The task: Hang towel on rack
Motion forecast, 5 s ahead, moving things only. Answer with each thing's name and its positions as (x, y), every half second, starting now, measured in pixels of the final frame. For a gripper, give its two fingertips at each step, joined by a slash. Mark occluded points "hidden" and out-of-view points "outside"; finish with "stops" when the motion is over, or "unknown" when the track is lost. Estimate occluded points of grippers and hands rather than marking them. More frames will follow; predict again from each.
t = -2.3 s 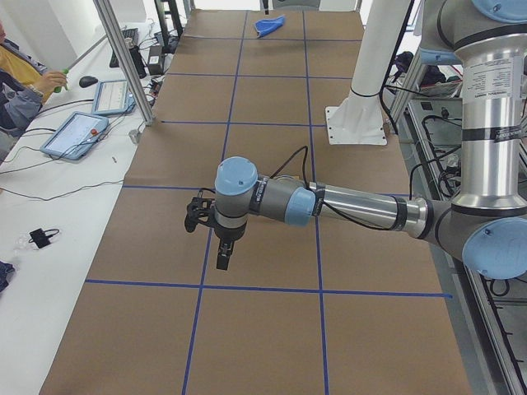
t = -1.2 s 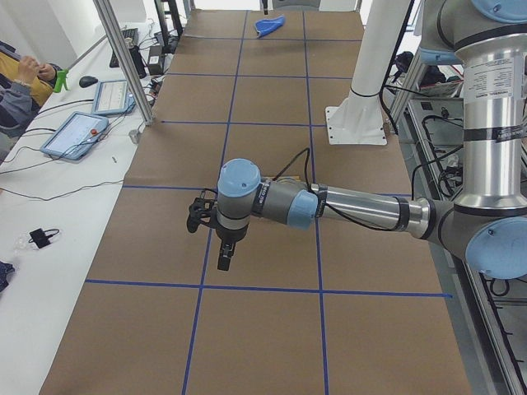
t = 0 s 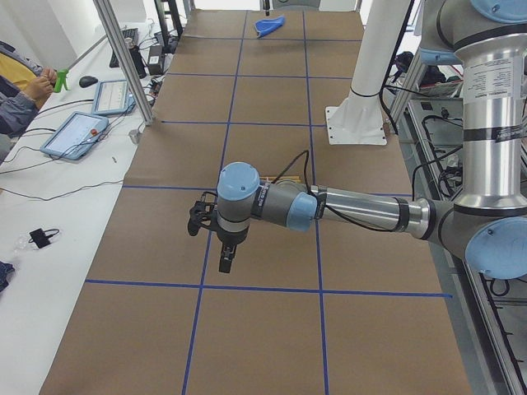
blue towel: (268, 26) (268, 26) (268, 26) (268, 26) (268, 26) (268, 26) (268, 26) (268, 26) (267, 26) (262, 31) (249, 45)
robot's left gripper: (226, 269)/(232, 241) (226, 269)/(232, 241) (226, 269)/(233, 241) (226, 269)/(233, 241) (226, 269)/(233, 241) (226, 269)/(233, 241) (226, 269)/(233, 241) (226, 269)/(233, 242) (226, 270)/(233, 242) (225, 266)/(232, 238) (221, 236)/(229, 210)
robot's right gripper: (269, 16)/(267, 9) (275, 15)/(267, 9) (276, 14)/(269, 9) (270, 21)/(265, 15) (269, 28)/(265, 22) (267, 33)/(263, 27) (267, 35)/(264, 30) (267, 35)/(265, 31) (265, 34)/(265, 34) (256, 27)/(256, 27) (245, 26)/(245, 26)

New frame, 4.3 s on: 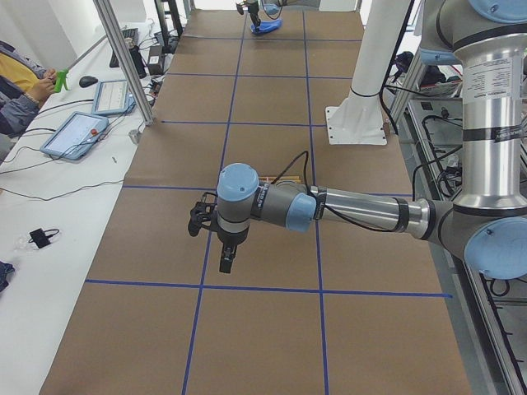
blue towel: (266, 26) (253, 41) (240, 55) (227, 67) (220, 66) (213, 65) stops
robot's left gripper: (226, 269)/(233, 241) (223, 249)/(231, 222) (215, 195)/(220, 172) (220, 145)/(216, 125) (229, 122)/(215, 106) (233, 108)/(215, 97) (241, 99)/(223, 88) (250, 98)/(233, 88) (239, 101)/(222, 91) (234, 97)/(216, 91) (237, 92)/(219, 87)
robot's right gripper: (259, 31)/(259, 31) (249, 23)/(249, 23) (236, 34)/(236, 34) (222, 42)/(222, 42) (213, 39)/(214, 40) (210, 41)/(210, 41) stops

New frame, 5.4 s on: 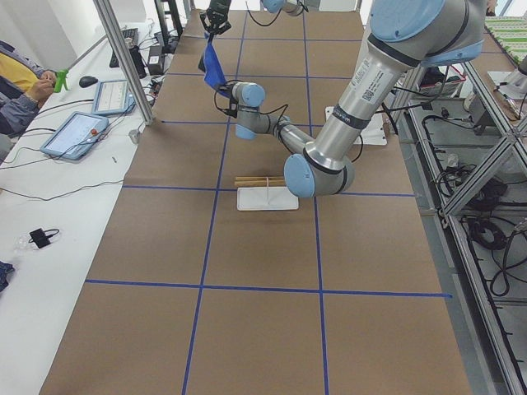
blue towel: (213, 67) (214, 66) (215, 64) (219, 73) (229, 99) (238, 125) (250, 144) (257, 157) (261, 168) (263, 174) (264, 179)
robot's left gripper: (237, 92)/(219, 87) (235, 91)/(218, 87) (226, 88)/(221, 87) (225, 87)/(224, 87) (229, 93)/(228, 92) (233, 110)/(233, 110) (240, 121)/(240, 121) (254, 141)/(255, 140) (257, 159)/(257, 158) (252, 177)/(252, 177) (250, 185)/(250, 184)
robot's right gripper: (209, 43)/(210, 43) (212, 41)/(213, 41) (213, 42)/(214, 42) (214, 38)/(224, 41) (215, 33)/(233, 37) (220, 38)/(236, 39) (227, 42)/(239, 38) (236, 42)/(244, 35) (238, 39)/(246, 32) (237, 37)/(245, 30) (236, 33)/(243, 27)

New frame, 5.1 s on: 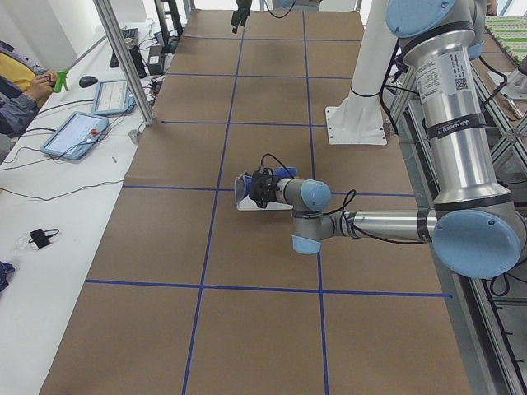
robot's left gripper: (250, 187)/(250, 184) (247, 202)/(251, 181) (239, 218)/(244, 193) (221, 226)/(227, 200) (203, 248)/(214, 223) (191, 260)/(203, 235) (200, 264)/(211, 238) (216, 269)/(224, 241) (217, 267)/(225, 240) (218, 267)/(226, 239) (217, 260)/(226, 233)
robot's right gripper: (235, 33)/(243, 27) (235, 32)/(243, 26) (235, 33)/(243, 26) (236, 32)/(244, 26) (240, 29)/(246, 21) (249, 23)/(252, 15) (260, 15)/(259, 8) (267, 14)/(264, 7) (265, 17)/(262, 11) (262, 19)/(259, 14) (261, 20)/(258, 14)

